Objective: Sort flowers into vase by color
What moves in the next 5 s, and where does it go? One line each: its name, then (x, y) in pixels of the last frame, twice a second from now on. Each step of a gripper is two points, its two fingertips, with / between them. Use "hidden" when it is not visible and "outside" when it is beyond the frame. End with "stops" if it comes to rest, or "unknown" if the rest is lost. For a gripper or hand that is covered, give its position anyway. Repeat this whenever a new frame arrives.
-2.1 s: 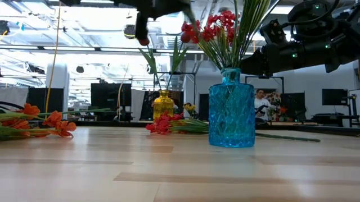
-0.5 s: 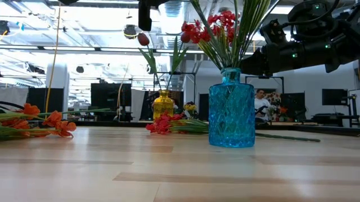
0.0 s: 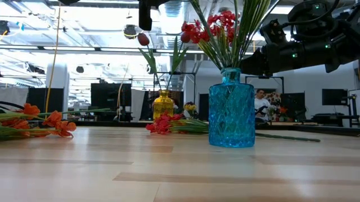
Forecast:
blue glass vase: (232, 111) (232, 111) (232, 111) (233, 111) (225, 111) stops
orange flower bunch: (205, 22) (214, 22) (215, 25) (215, 27) (214, 36) (216, 40) (216, 43) stops
orange flower bunch: (244, 38) (244, 38) (245, 38) (245, 38) (238, 38) stops
robot's left gripper: outside outside outside outside (210, 9)/(211, 6) (208, 12)/(213, 1) outside outside (157, 1)/outside (144, 25)/(147, 19) (145, 39)/(150, 34)
robot's right gripper: (227, 68)/(228, 69) (227, 68)/(228, 69) (227, 68)/(228, 69) (227, 68)/(228, 69) (227, 68)/(228, 69) (227, 68)/(228, 69) (227, 68)/(228, 69) (223, 65)/(225, 68) (220, 83)/(222, 84) (223, 88)/(226, 90) (227, 94)/(230, 96)

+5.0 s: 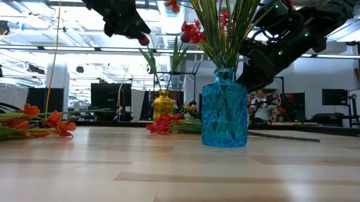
red flower bunch: (217, 128) (217, 128) (217, 128) (217, 128) (217, 128) (216, 128) (216, 128) (216, 128) (213, 126) (227, 117) (247, 105)
robot's right gripper: (227, 94)/(230, 96) (229, 93)/(231, 96) (231, 96)/(233, 99) (231, 97)/(233, 100) (218, 115)/(222, 115) (214, 129)/(217, 127) (214, 131)/(217, 129) (221, 137)/(223, 136) (222, 138)/(223, 138) (232, 124)/(232, 124) (254, 104)/(254, 104)

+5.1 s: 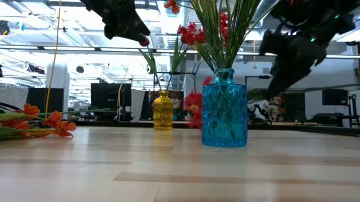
red flower bunch: (253, 101) (259, 52) (267, 14) (285, 14) (267, 14) (248, 14) (241, 14) (232, 16) (229, 16) stops
robot's left gripper: (145, 41)/(149, 35) (145, 41)/(149, 35) (145, 41)/(149, 35) (145, 40)/(149, 35) (145, 40)/(149, 35) (145, 40)/(150, 34) (145, 40)/(150, 34) (149, 35)/(154, 27) outside outside outside
robot's right gripper: (263, 99)/(263, 99) (274, 63)/(273, 63) (259, 8)/(259, 9) outside outside outside outside outside outside outside outside

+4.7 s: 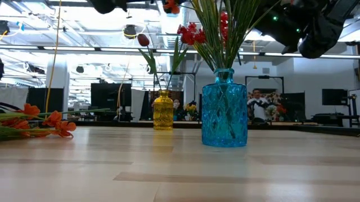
red flower bunch: (229, 16) (229, 16) (229, 16) (227, 16) (219, 16) (208, 16) (204, 17) (204, 18) (203, 19) (205, 27) (206, 33)
robot's left gripper: outside outside outside outside outside (221, 8)/(221, 8) (221, 9)/(221, 8) (220, 10)/(220, 10) (216, 10)/(221, 5) (199, 6)/outside (199, 6)/outside
robot's right gripper: outside outside outside (219, 2)/(217, 7) (217, 10)/(214, 18) (221, 11)/(218, 19) (212, 14)/(209, 22) (210, 20)/(210, 21) (211, 22)/(211, 22) (228, 14)/(228, 15) (230, 12)/(230, 13)

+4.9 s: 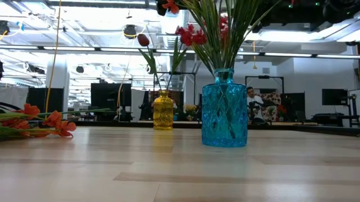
red flower bunch: (206, 33) (206, 33) (206, 33) (207, 33) (212, 36) (214, 38) (214, 42) (215, 46) (215, 49) stops
robot's left gripper: (199, 6)/outside (199, 7)/(203, 0) (199, 7)/(203, 0) (199, 7)/(203, 0) (200, 6)/outside (199, 7)/outside (195, 18)/(198, 10) (179, 17)/(183, 9) (154, 32)/(157, 24) (126, 44)/(130, 36) (100, 68)/(105, 63)
robot's right gripper: (231, 12)/(231, 13) (229, 12)/(229, 13) (230, 8)/(229, 9) (222, 23)/(222, 24) (217, 42)/(217, 43) (219, 49)/(219, 49) (220, 53)/(220, 56) (226, 63)/(225, 67) (240, 65)/(238, 70) (248, 71)/(246, 76) (248, 71)/(246, 76)

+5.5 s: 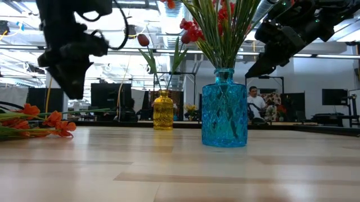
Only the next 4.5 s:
red tulip: (37, 114) (38, 114) (40, 113) (47, 96) (58, 70) (92, 64) (99, 75) (108, 95) (114, 105) (122, 123)
robot's left gripper: (74, 98)/(80, 98) (63, 117)/(69, 120) (74, 119)/(74, 119) (92, 101)/(92, 101) (123, 62)/(123, 62) (129, 58)/(129, 58) (126, 77)/(126, 77) (122, 111)/(122, 111) (123, 123)/(123, 123) (136, 118)/(129, 122)

